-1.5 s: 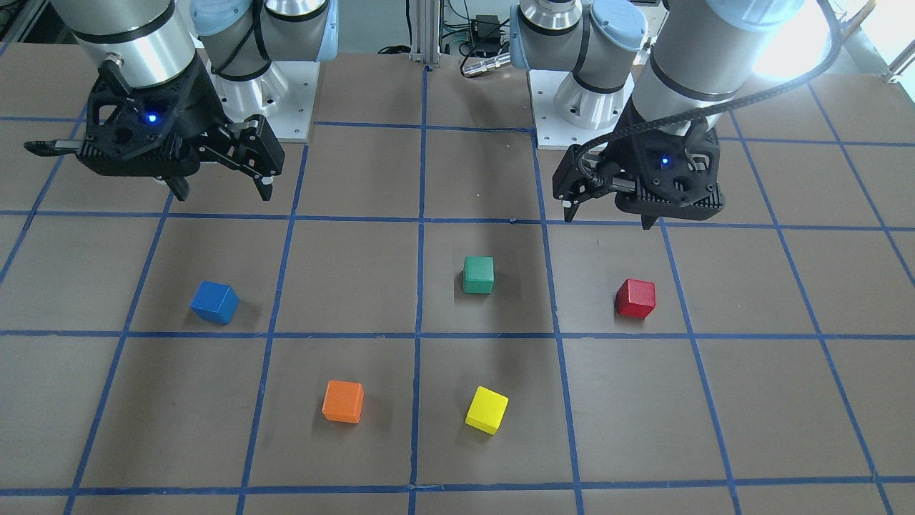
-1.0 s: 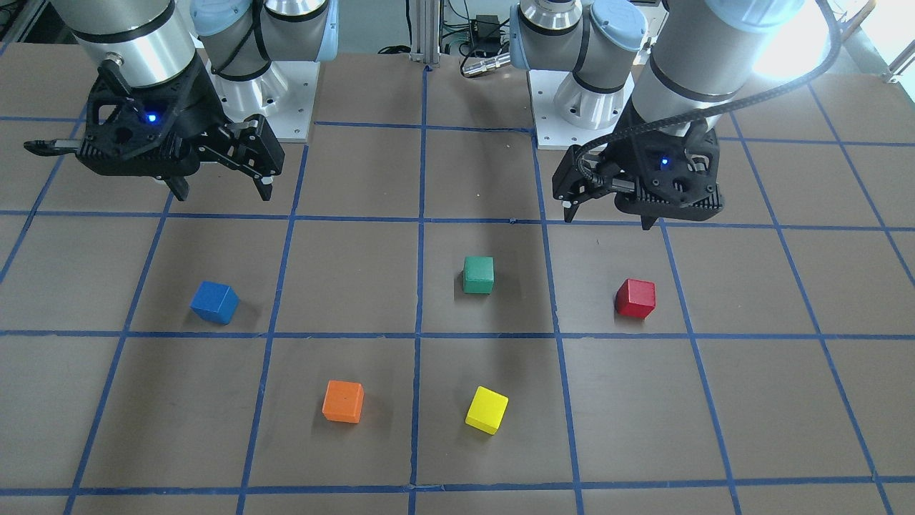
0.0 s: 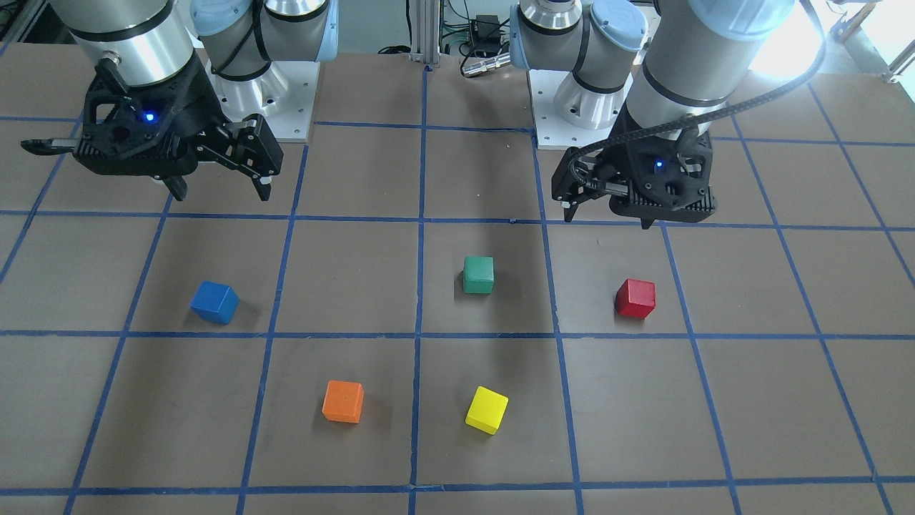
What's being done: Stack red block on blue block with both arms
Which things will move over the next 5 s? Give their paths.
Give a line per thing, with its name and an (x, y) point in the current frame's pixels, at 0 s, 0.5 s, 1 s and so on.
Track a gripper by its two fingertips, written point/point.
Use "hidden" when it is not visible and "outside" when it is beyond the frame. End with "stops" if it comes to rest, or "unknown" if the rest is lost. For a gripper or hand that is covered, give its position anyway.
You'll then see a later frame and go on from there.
robot's left gripper: (639, 221)/(570, 216) (645, 226)/(575, 221) (659, 228)/(588, 224) (661, 230)/(590, 226) (660, 231)/(589, 226) (661, 232)/(590, 228) (705, 263)/(641, 261) (686, 291)/(631, 285) (673, 291)/(623, 285) (668, 295)/(620, 290) (657, 302)/(627, 299)

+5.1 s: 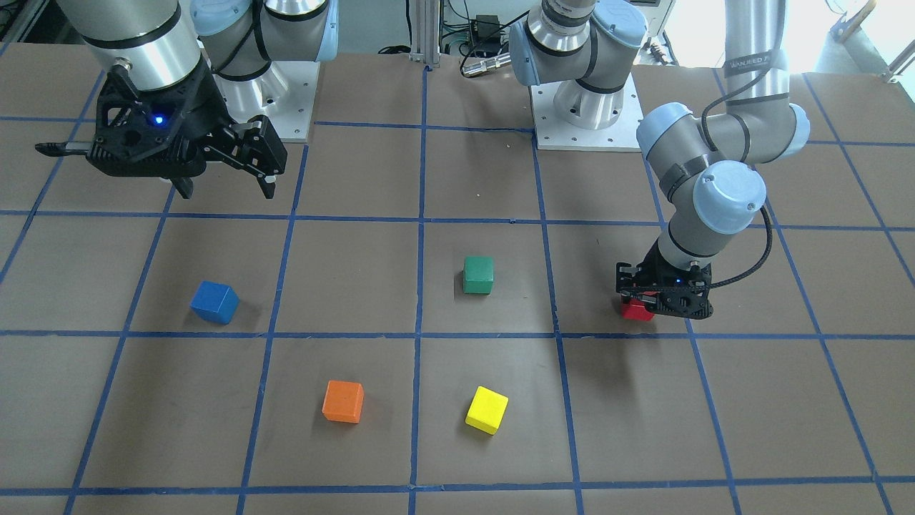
red block: (638, 302) (601, 302) (554, 297) (489, 284) (423, 271) (394, 271) (388, 279) stops
robot's left gripper: (657, 304)/(628, 300) (633, 304)/(600, 300) (519, 282)/(485, 279) (442, 264)/(410, 260) (416, 266)/(386, 263) (404, 278)/(374, 276) (400, 285)/(371, 283) (406, 284)/(371, 282) (440, 280)/(387, 277) (533, 267)/(475, 262) (621, 231)/(558, 225)
robot's right gripper: (269, 194)/(194, 193) (268, 193)/(194, 193) (267, 192)/(193, 191) (267, 190)/(192, 190) (266, 190)/(191, 189) (265, 190)/(191, 189) (265, 190)/(191, 189) (266, 190)/(191, 189) (267, 190)/(192, 189) (287, 194)/(218, 193) (358, 222)/(298, 220)

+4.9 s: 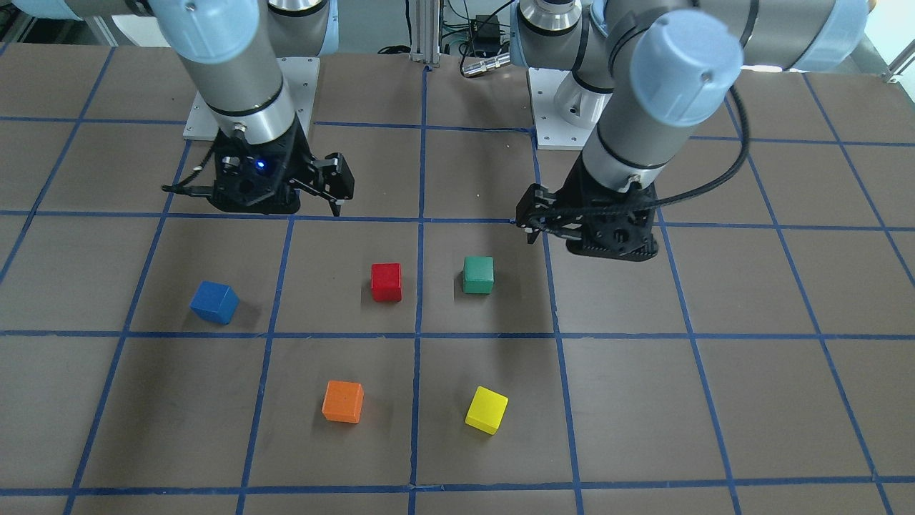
red block: (386, 282) (386, 282) (386, 282) (384, 283) (381, 284) (337, 286) (266, 289) (203, 290) (196, 280) stops
robot's left gripper: (615, 235)/(551, 229) (637, 207)/(572, 200) (634, 207)/(570, 200) (633, 209)/(569, 202) stops
robot's right gripper: (350, 218)/(289, 216) (400, 249)/(347, 245) (413, 268)/(363, 262) (408, 276)/(360, 270) (400, 279)/(368, 277) (365, 278)/(335, 277) (267, 286)/(235, 283) (223, 286)/(191, 280) (216, 277)/(185, 271) stops

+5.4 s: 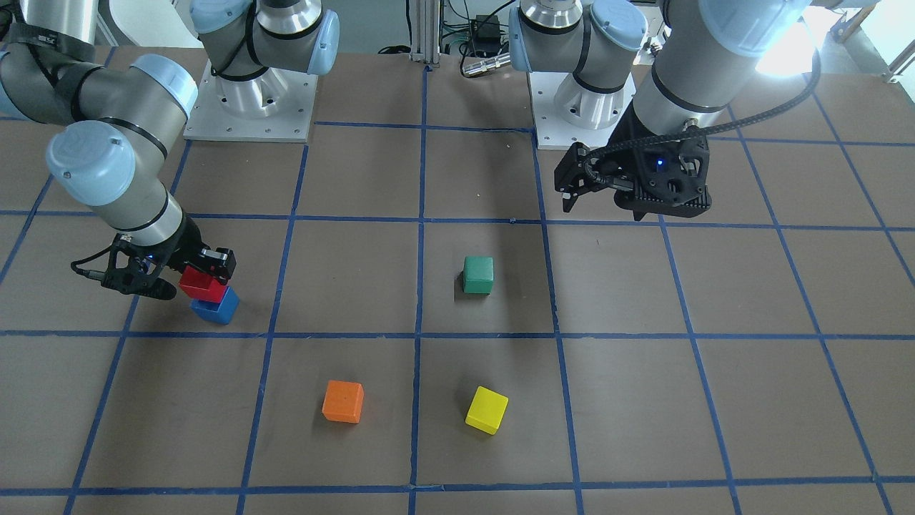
robot's right gripper: (222, 279)/(192, 273) (222, 282)/(191, 276) (222, 283)/(191, 277) (222, 283)/(192, 278) (222, 283)/(191, 278) (220, 289)/(189, 284) (221, 291)/(187, 284) (223, 286)/(171, 276) (204, 231)/(141, 220) (257, 187)/(186, 182) (268, 183)/(197, 178)

